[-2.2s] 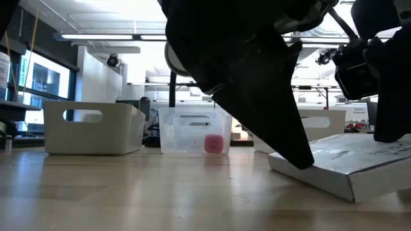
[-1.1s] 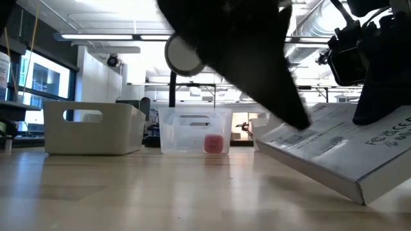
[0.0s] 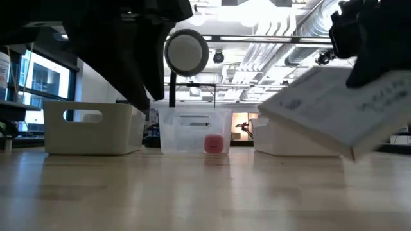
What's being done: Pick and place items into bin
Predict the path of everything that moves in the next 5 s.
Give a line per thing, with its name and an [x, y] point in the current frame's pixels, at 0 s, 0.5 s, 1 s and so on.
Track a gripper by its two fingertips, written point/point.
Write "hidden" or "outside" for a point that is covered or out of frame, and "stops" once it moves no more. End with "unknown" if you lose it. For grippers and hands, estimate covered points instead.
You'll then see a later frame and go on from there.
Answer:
flat white cardboard box: [344, 106] [310, 49] [303, 73] [296, 98] [290, 117] hidden hidden hidden hidden hidden hidden
robot's left gripper: [162, 82]/[150, 88] [176, 76]/[167, 83] [190, 71]/[183, 77] [198, 68]/[192, 73] [198, 68]/[193, 73] [198, 68]/[193, 73] [198, 67]/[193, 73] outside outside outside outside
robot's right gripper: [353, 89]/[356, 99] [315, 38]/[317, 45] [305, 67]/[307, 71] [297, 93]/[299, 95] [288, 111]/[291, 113] [287, 109]/[295, 114] [288, 94]/[298, 102] [283, 48]/[289, 60] [302, 27]/[304, 40] [311, 7]/[308, 20] outside/[316, 8]

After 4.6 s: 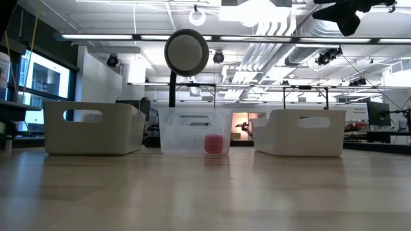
robot's left gripper: outside outside outside outside outside outside outside outside outside outside [97, 18]/[89, 15]
robot's right gripper: [313, 4]/[310, 17] outside/[316, 8] outside outside outside outside/[324, 7] outside/[330, 1] outside [333, 10]/[322, 26] [338, 8]/[325, 23] [330, 36]/[321, 49]

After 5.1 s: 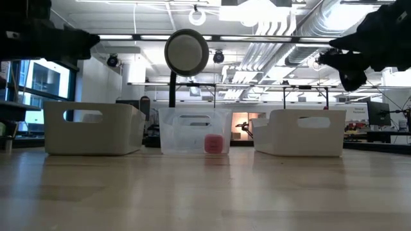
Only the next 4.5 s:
robot's left gripper: [97, 26]/[89, 23] [105, 42]/[99, 41] [106, 57]/[100, 57] [106, 66]/[100, 66] stops

